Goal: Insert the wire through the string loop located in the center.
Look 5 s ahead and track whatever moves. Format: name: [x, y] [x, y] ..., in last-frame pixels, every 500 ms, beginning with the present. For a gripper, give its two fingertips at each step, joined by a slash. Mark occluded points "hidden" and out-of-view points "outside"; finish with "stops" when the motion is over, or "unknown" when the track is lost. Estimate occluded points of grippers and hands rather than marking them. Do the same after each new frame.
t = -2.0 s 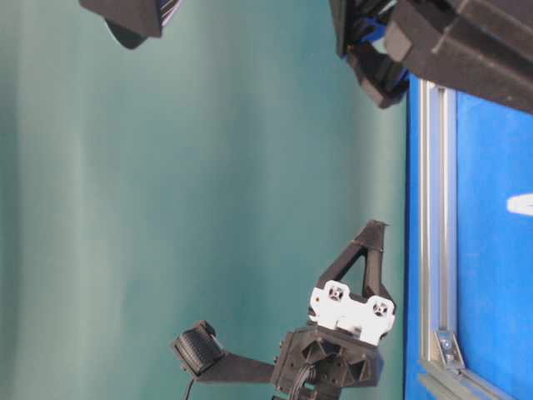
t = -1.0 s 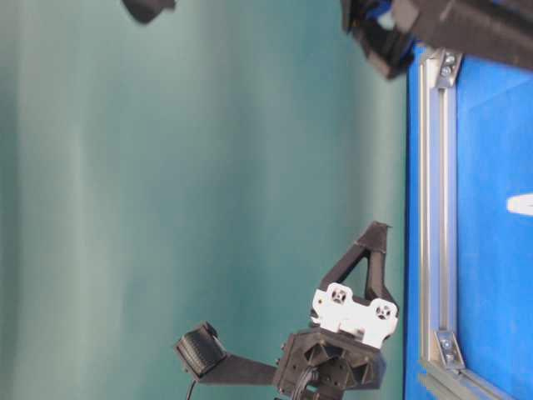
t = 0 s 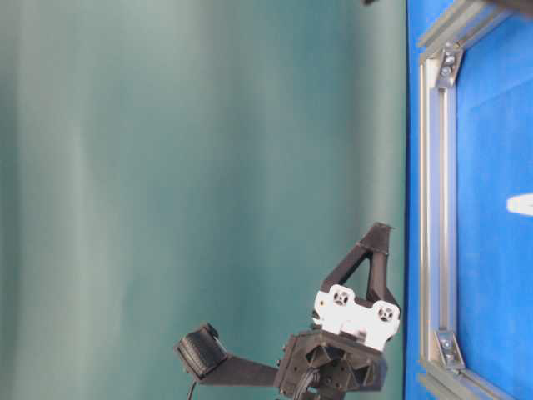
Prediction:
black wire with USB plug: hidden [528, 122] [524, 128] [522, 130] [522, 130] [522, 130] [524, 139] [529, 184] [530, 248] [531, 280] [531, 280]
left gripper: [386, 226]/[384, 224] [388, 227]/[385, 225] [389, 227]/[386, 226] [389, 227]/[386, 226] [389, 227]/[386, 226] [389, 227]/[387, 226] [390, 227]/[387, 226] [389, 229]/[387, 227] [390, 230]/[387, 229] [394, 228]/[391, 226] [427, 229]/[421, 227]
right gripper: outside [531, 53]/[525, 58] [527, 60]/[519, 66] [525, 62]/[516, 68] [525, 62]/[516, 68] [525, 62]/[516, 68] [527, 70]/[518, 77] [531, 113]/[528, 120] [531, 169]/[529, 175] [531, 190]/[528, 195] [531, 190]/[528, 195]

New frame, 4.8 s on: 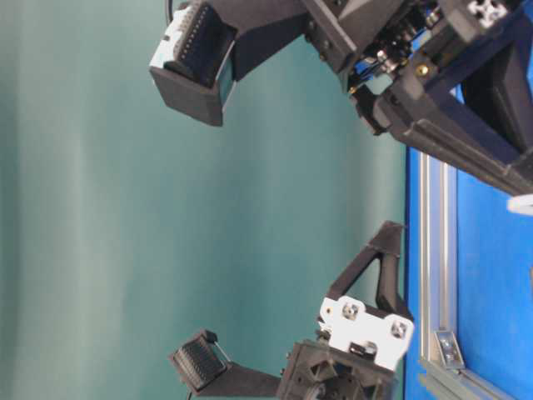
left gripper: [398, 225]/[395, 223] [465, 235]/[456, 232] [520, 250]/[506, 239] [531, 283]/[510, 242] [531, 277]/[506, 242] [531, 321]/[531, 262] [531, 318]/[531, 259] [531, 312]/[531, 256] [531, 309]/[531, 256] [531, 301]/[530, 265] [531, 293]/[529, 274]

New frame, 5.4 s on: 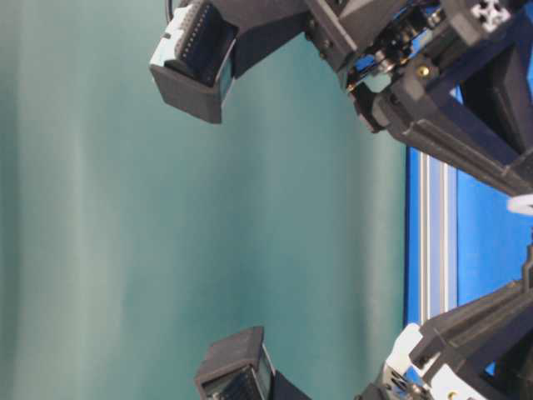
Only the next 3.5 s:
black wire with USB plug: [529, 265] [530, 308] [531, 350] [531, 385] hidden hidden hidden hidden
right gripper: [531, 192]/[528, 198] [531, 158]/[529, 193] [531, 124]/[531, 189] [531, 95]/[531, 184] [531, 88]/[531, 180] [530, 84]/[526, 175] [517, 91]/[488, 164] [505, 98]/[450, 152]

